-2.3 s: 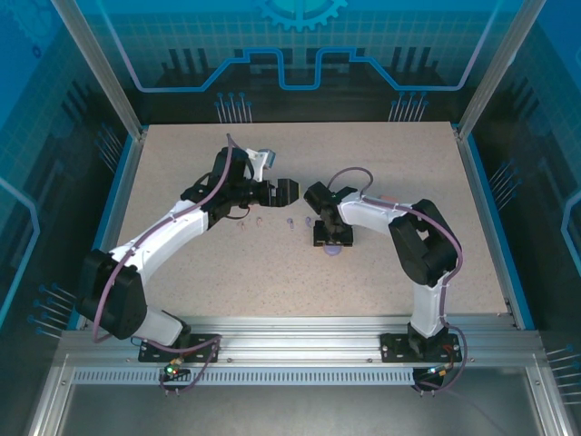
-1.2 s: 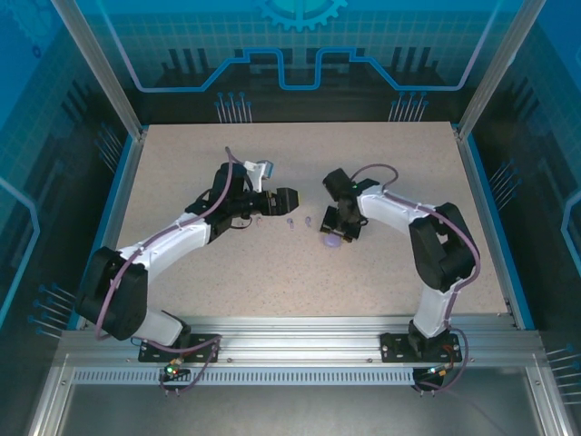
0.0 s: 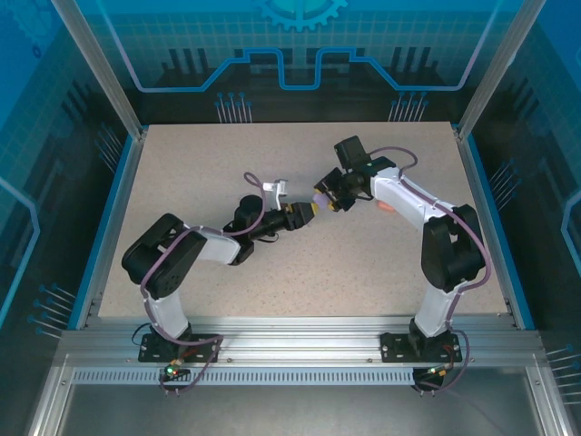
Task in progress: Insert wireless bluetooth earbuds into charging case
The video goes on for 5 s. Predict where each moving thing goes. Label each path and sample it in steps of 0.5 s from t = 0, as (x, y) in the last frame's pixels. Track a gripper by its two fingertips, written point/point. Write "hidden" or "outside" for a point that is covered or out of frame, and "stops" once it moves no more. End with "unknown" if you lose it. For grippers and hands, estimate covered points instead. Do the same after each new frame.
purple earbud charging case: (321, 200) (320, 200) (320, 200) (320, 200) (320, 200) (314, 200) (308, 200) stops
robot's left gripper: (310, 204)/(319, 204) (315, 197)/(323, 197) (317, 198)/(322, 198) (317, 197)/(321, 196) (316, 198)/(319, 198) (308, 195)/(310, 196) (306, 200)/(308, 201) (305, 198)/(307, 199) stops
robot's right gripper: (321, 189)/(328, 200) (319, 190)/(326, 200) (319, 189)/(326, 199) (318, 187)/(325, 197) (333, 174)/(348, 194) (333, 186)/(352, 193) (314, 200)/(331, 199) (318, 195)/(332, 195) (324, 200)/(335, 201) (317, 196)/(325, 196) (314, 196)/(320, 196)

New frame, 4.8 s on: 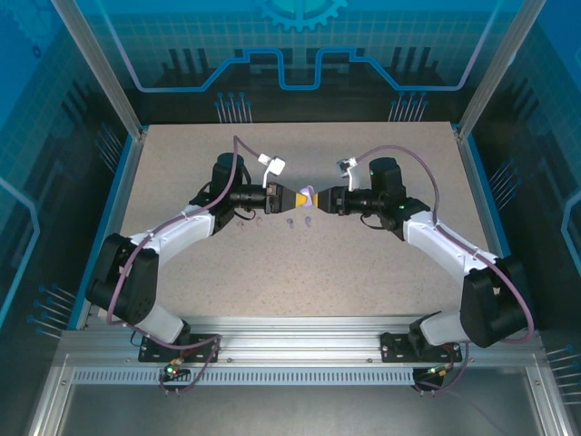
purple earbud charging case: (307, 197) (306, 196) (304, 194) (307, 182) (307, 185) (299, 191) (296, 193) (295, 193) (296, 193) (278, 186) (256, 164)
robot's left gripper: (305, 195)/(307, 196) (305, 196)/(307, 197) (302, 193)/(306, 196) (284, 178)/(295, 186) (285, 184)/(295, 191) (290, 190)/(298, 197) (292, 193)/(297, 197) (294, 194)/(297, 197) (295, 194)/(297, 196) (275, 185)/(278, 188) (252, 161)/(256, 163)
robot's right gripper: (314, 195)/(321, 195) (312, 195)/(315, 195) (311, 192)/(312, 192) (320, 178)/(320, 178) (315, 179)/(315, 179) (303, 186)/(303, 186) (303, 186)/(303, 186) (302, 187)/(302, 187) (302, 186)/(305, 184) (316, 173)/(330, 170) (293, 214)/(305, 213)

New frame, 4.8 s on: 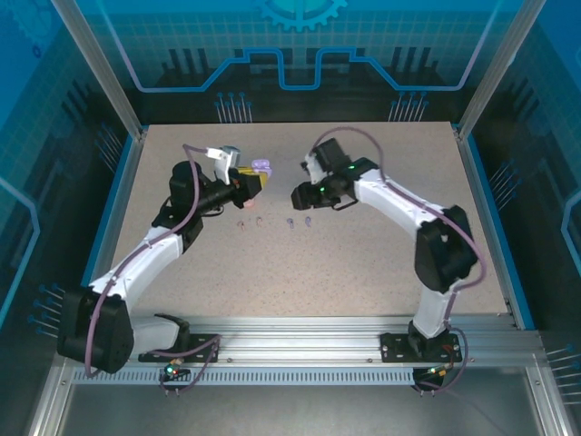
purple earbud charging case: (261, 169) (249, 156) (248, 159) (247, 159) (247, 161) (250, 165) (267, 170) (279, 174) stops
robot's left gripper: (260, 169)/(264, 171) (248, 157)/(252, 159) (246, 160)/(251, 162) (246, 160)/(251, 162) (246, 160)/(251, 162) (246, 166)/(250, 168) (273, 176)/(277, 180) (278, 174)/(283, 179) stops
robot's right gripper: (297, 200)/(312, 199) (287, 215)/(298, 213) (286, 219)/(296, 217) (287, 218)/(295, 217) (289, 217)/(293, 217) (303, 186)/(306, 186) (316, 146)/(319, 146) (293, 154)/(297, 153) (283, 156)/(287, 155) (283, 164)/(286, 162) (284, 164)/(286, 163)

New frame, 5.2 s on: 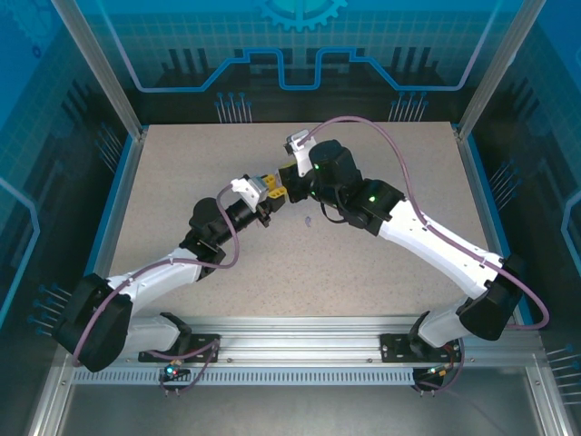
robot's right gripper: (285, 164)/(287, 163) (281, 169)/(288, 166) (310, 144)/(333, 143) (314, 200)/(331, 202) (307, 212)/(320, 214) (305, 217)/(315, 218) (305, 217)/(315, 218) (307, 216)/(310, 217) (314, 196)/(316, 196) (322, 144)/(325, 145) (293, 149)/(295, 149)

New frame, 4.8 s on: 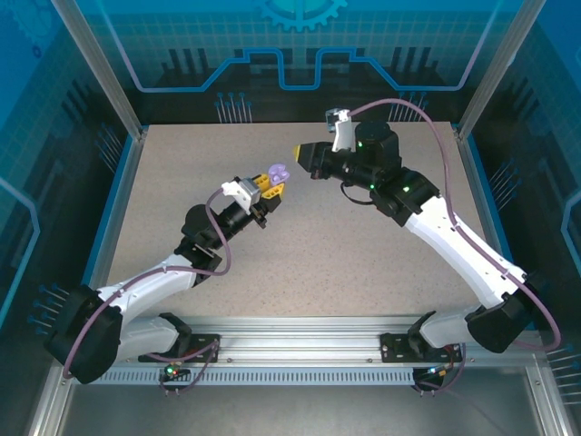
purple earbud charging case: (278, 173) (278, 173) (279, 173) (280, 173) (280, 172) (287, 175) (299, 179) (303, 186) (321, 197) hidden hidden
small purple earbud: (276, 176) (277, 176) (277, 176) (278, 176) (278, 175) (286, 178) (297, 182) hidden hidden hidden hidden
small purple earbud: hidden hidden hidden (285, 171) (286, 173) (294, 176) (305, 180) hidden hidden hidden hidden
robot's left gripper: (276, 175)/(281, 180) (276, 173)/(282, 178) (277, 173)/(282, 178) (278, 175)/(283, 180) (278, 173)/(283, 178) (287, 177)/(292, 183) (297, 178)/(301, 183) (303, 183)/(307, 189) (322, 197)/(326, 200) (338, 198)/(342, 199) (336, 207)/(346, 207)
robot's right gripper: (299, 144)/(302, 145) (287, 157)/(289, 157) (287, 159)/(289, 159) (289, 164)/(292, 164) (286, 160)/(303, 160) (305, 116)/(308, 116) (292, 155)/(293, 155) (302, 171)/(304, 171) (353, 178)/(372, 185) (356, 186)/(375, 193) (357, 184)/(377, 192)

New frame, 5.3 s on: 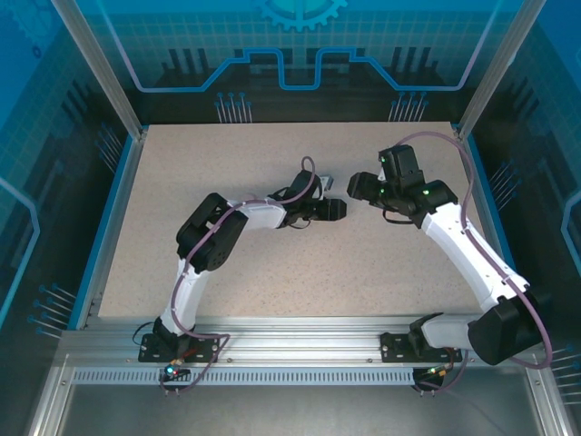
round pink charging case: (248, 200) (248, 200) (248, 200) (248, 200) hidden hidden hidden hidden hidden (317, 251) (317, 251)
robot's left gripper: (332, 207)/(347, 208) (285, 164)/(311, 165) (216, 160)/(243, 152) (190, 175)/(214, 159) (189, 177)/(212, 160) (189, 177)/(212, 160) (194, 175)/(217, 159) (219, 165)/(246, 156) (238, 169)/(267, 164) stops
robot's right gripper: (357, 182)/(377, 190) (332, 176)/(358, 184) (264, 179)/(294, 181) (242, 202)/(268, 195) (238, 205)/(262, 196) (242, 197)/(254, 193) (248, 193)/(260, 189) (285, 210)/(298, 207) (310, 244)/(323, 241) (307, 250)/(331, 247) (296, 251)/(320, 250)

